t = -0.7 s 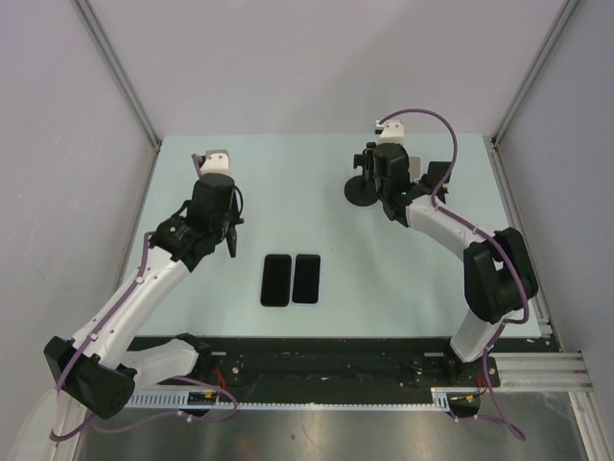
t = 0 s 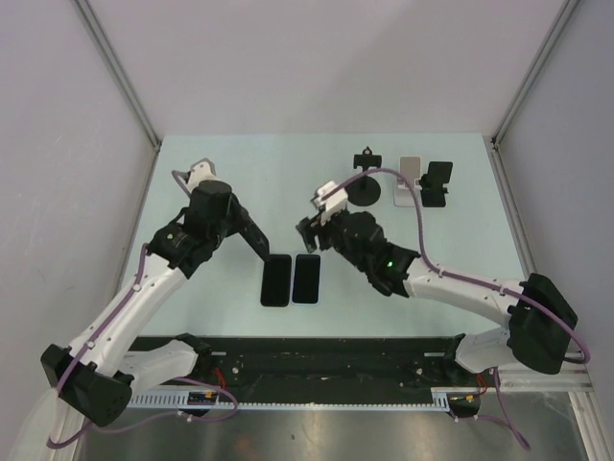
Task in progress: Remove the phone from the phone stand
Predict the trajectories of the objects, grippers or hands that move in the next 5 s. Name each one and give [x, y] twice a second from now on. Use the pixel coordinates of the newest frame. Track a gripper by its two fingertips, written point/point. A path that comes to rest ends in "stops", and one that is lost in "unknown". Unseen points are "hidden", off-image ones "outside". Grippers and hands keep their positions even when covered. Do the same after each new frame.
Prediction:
black phone: [252, 235] [260, 236] [268, 236] [290, 230] [317, 229] [333, 259] [340, 275] [338, 277] stops
robot's left gripper: [242, 212]/[245, 211] [256, 217]/[258, 215] [256, 219]/[259, 217] [237, 213]/[263, 197] [195, 185]/[234, 178] [202, 192]/[241, 192] stops
robot's right gripper: [298, 225]/[319, 210] [259, 264]/[275, 244] [272, 246]/[276, 242] [283, 251]/[285, 250] [329, 237]/[331, 236] [350, 276]/[352, 276] [341, 283]/[342, 284] [337, 281]/[338, 283] [337, 287]/[345, 292] [345, 282]/[358, 286] [343, 284]/[348, 285]

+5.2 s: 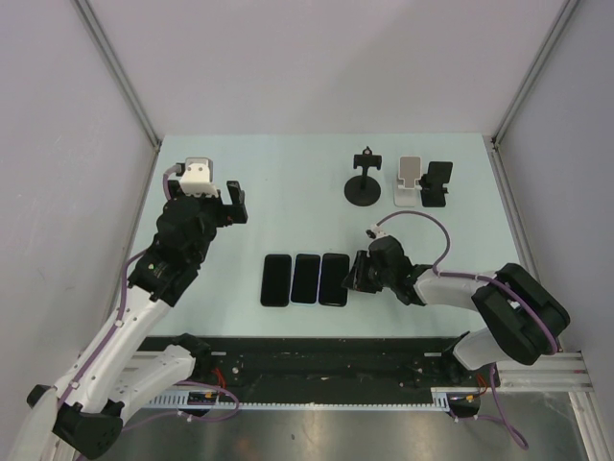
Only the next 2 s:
robot's left gripper: [203, 191]/[242, 191] [203, 191]/[242, 191] [199, 190]/[239, 190] [157, 223]/[195, 214] [148, 242]/[182, 230]
robot's right gripper: [342, 284]/[348, 285] [340, 281]/[348, 280] [375, 234]/[400, 235] [450, 212]/[489, 221] [492, 232]/[532, 249]

